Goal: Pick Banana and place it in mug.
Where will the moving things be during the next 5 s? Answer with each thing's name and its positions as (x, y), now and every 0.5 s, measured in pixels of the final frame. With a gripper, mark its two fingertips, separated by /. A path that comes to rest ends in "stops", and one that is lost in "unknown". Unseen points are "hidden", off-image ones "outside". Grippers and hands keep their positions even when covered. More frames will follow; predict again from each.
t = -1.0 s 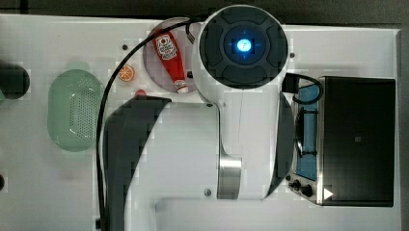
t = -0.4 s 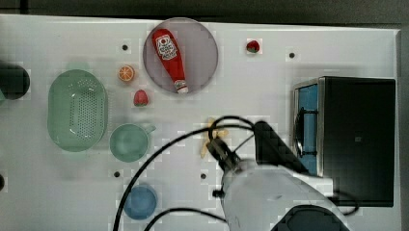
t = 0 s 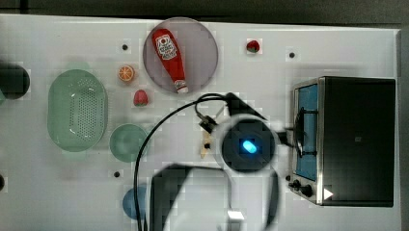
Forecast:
yellow peeled toy banana: (213, 137) hidden hidden hidden hidden hidden hidden hidden (128, 145) (140, 143) (154, 138)
gripper: (241, 152)/(212, 130) (228, 156)/(201, 149) (225, 146)/(199, 141) (223, 149)/(209, 147) (213, 141)/(203, 140) (228, 139)/(215, 137) (226, 144)/(210, 141) (165, 152)/(149, 148) (116, 157)/(104, 153) (129, 152)/(118, 147) (136, 155)/(116, 142)

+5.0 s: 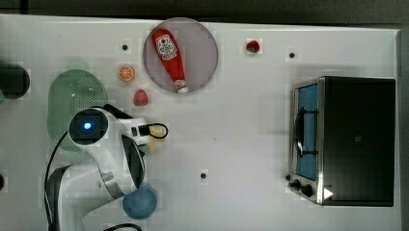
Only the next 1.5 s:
yellow peeled toy banana: (151, 137) (187, 144) (187, 144) hidden
gripper: (135, 154)/(117, 142) (132, 152)/(107, 136) (151, 143)/(122, 119) (212, 141)/(185, 102)

